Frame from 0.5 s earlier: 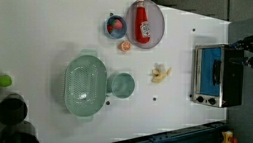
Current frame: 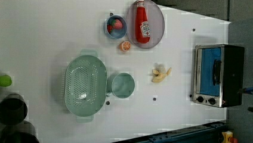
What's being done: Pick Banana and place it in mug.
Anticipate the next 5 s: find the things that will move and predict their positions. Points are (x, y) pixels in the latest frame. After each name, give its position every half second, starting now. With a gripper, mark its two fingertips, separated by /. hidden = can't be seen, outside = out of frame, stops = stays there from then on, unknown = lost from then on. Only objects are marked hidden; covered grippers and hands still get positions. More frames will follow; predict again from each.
peeled yellow toy banana: (161, 74) (161, 74) (161, 74) (161, 74) (161, 74) (163, 74) (168, 75) (172, 78) (176, 82) (169, 85) (142, 85)
black robot gripper: (238, 91)/(247, 109) (206, 85)/(216, 98) (174, 79)/(185, 88) (160, 72)/(172, 81) (156, 75)/(165, 81) (156, 76)/(163, 81) (160, 78)/(167, 83) (164, 83)/(172, 88) (168, 87)/(176, 93) (161, 90)/(169, 96) (135, 88)/(143, 96)

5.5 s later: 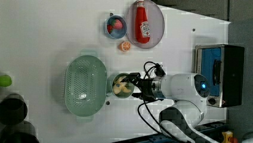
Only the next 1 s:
black robot gripper: (121, 81)/(131, 95) (142, 74)/(153, 90) (197, 63)/(205, 83)

